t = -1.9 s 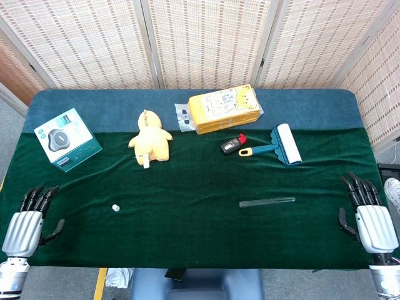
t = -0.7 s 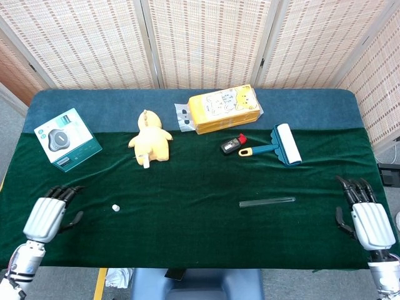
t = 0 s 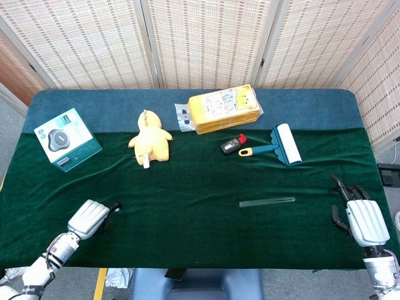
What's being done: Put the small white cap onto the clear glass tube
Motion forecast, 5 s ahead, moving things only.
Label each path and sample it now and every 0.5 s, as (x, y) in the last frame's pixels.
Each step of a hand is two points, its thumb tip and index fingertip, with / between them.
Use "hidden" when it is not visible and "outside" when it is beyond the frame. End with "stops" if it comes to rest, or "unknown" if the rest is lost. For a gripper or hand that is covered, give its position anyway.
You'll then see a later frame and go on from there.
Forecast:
small white cap: (116, 208) hidden (110, 207) (111, 208) (110, 208) (104, 206) stops
left robot hand: (111, 214)/(121, 206) (114, 212)/(123, 206) (102, 214)/(111, 204) (109, 211)/(115, 204) (106, 212)/(114, 205) (98, 215)/(106, 203) (92, 216)/(102, 202) (93, 217)/(101, 192) (101, 217)/(107, 194) (101, 212)/(107, 196) (100, 210)/(105, 198)

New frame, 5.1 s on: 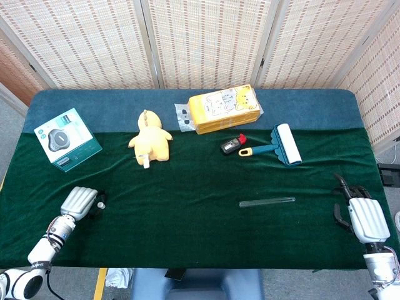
small white cap: (101, 205) (101, 205) (100, 202) (103, 205) (103, 208) (103, 210) (102, 210) (100, 211) (101, 209) (113, 203) (134, 198)
clear glass tube: (267, 202) (267, 202) (267, 202) (267, 202) (267, 202) (267, 202) (267, 202) (266, 203) (263, 202) (244, 202) (220, 203)
left robot hand: (100, 209)/(105, 198) (100, 209)/(104, 199) (99, 206)/(103, 196) (101, 209)/(104, 198) (101, 212)/(105, 201) (101, 213)/(105, 203) (100, 214)/(104, 204) (98, 215)/(102, 204) (99, 213)/(102, 202) (111, 207)/(114, 196) (131, 201)/(135, 191)
right robot hand: (336, 204)/(335, 174) (336, 204)/(334, 174) (325, 206)/(323, 175) (292, 212)/(286, 179) (281, 208)/(276, 188) (274, 206)/(270, 191) (271, 205)/(267, 192) (269, 206)/(265, 195) (266, 206)/(263, 194) (246, 206)/(243, 195) (220, 207)/(218, 197)

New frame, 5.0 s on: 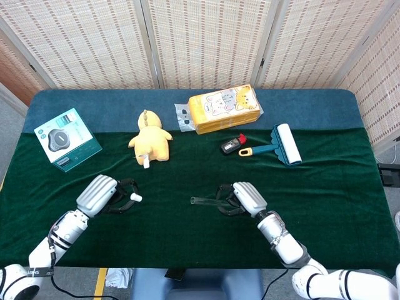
small white cap: (136, 197) (150, 193) (162, 194) (168, 194) (168, 196) (169, 197) (168, 197) stops
clear glass tube: (218, 203) (203, 201) (200, 201) (197, 201) stops
left robot hand: (132, 201)/(136, 191) (147, 198)/(151, 187) (159, 198)/(162, 188) (165, 199)/(168, 189) (165, 200)/(168, 190) (166, 201)/(168, 191) (166, 202)/(168, 192) stops
right robot hand: (219, 208)/(217, 197) (204, 207)/(203, 197) (199, 205)/(199, 195) (196, 205)/(196, 195) (196, 205)/(196, 195) (194, 204)/(195, 195) stops

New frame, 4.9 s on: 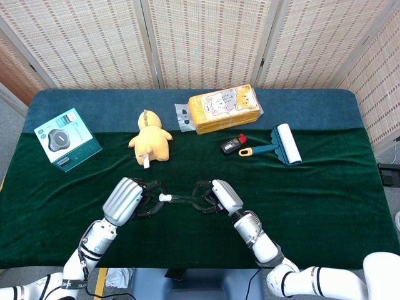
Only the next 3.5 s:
small white cap: (165, 197) (167, 199) (167, 198) (167, 199) (172, 202) (187, 204) (198, 215) (200, 217)
clear glass tube: (195, 201) (194, 199) (191, 200) (191, 200) (199, 199) (212, 199) (218, 199) (219, 199)
left robot hand: (162, 202)/(165, 192) (164, 203)/(166, 193) (165, 203)/(168, 193) (163, 204)/(167, 188) (153, 204)/(159, 166) (135, 202)/(139, 164) (116, 200)/(117, 164) (70, 205)/(62, 169)
right robot hand: (193, 204)/(193, 195) (191, 203)/(191, 194) (189, 204)/(189, 194) (190, 204)/(190, 195) (203, 202)/(202, 192) (217, 202)/(214, 191) (228, 193)/(223, 179) (292, 188)/(285, 167)

